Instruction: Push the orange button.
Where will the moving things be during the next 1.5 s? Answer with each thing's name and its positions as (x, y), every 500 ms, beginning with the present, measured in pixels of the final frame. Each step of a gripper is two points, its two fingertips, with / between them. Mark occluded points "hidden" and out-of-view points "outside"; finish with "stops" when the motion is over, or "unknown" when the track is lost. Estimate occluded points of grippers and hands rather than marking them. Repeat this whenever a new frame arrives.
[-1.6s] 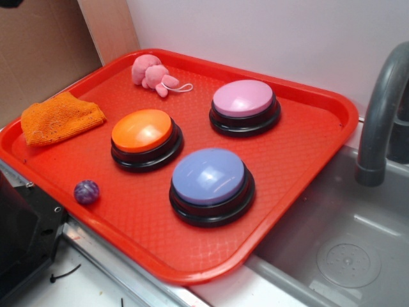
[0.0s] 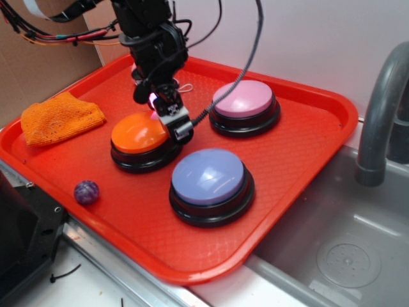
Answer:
orange button with black base: (146, 141) (129, 147) (126, 148) (126, 148)
robot's right gripper: (150, 116)/(170, 140) (127, 88)/(148, 114) (103, 62)/(126, 88) (81, 48)/(105, 73)

